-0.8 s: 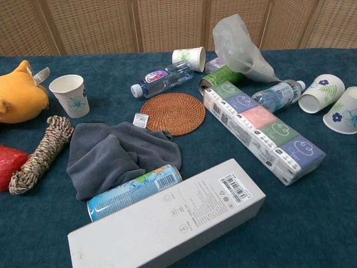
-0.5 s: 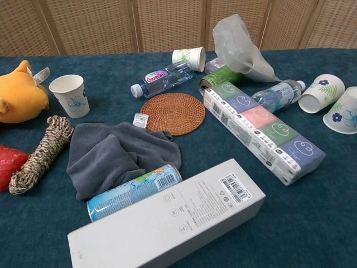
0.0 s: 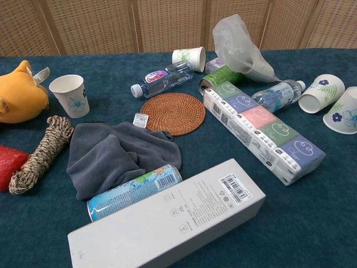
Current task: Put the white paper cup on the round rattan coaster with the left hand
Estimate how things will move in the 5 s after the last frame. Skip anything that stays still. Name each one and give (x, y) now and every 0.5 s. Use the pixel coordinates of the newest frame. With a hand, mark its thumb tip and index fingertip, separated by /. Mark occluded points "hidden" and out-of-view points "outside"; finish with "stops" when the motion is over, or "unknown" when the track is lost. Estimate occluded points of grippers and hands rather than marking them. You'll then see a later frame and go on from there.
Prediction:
white paper cup with blue flowers: (70, 96) (70, 96) (70, 96) (70, 97) (69, 96) (90, 77) (132, 82) (163, 90) (169, 92) (173, 93) (173, 93)
left robot hand: outside (32, 83)/(63, 32) (63, 99)/(85, 59) (69, 102)/(88, 63) (74, 103)/(91, 66) (94, 85)/(109, 44) (135, 91)/(149, 49) (165, 99)/(177, 58) (167, 101)/(181, 60) (158, 97)/(175, 52) (84, 60)/(105, 15)

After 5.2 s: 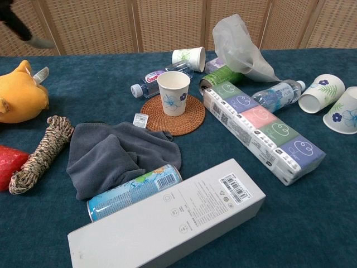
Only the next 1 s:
robot's left hand: (59, 3) outside outside

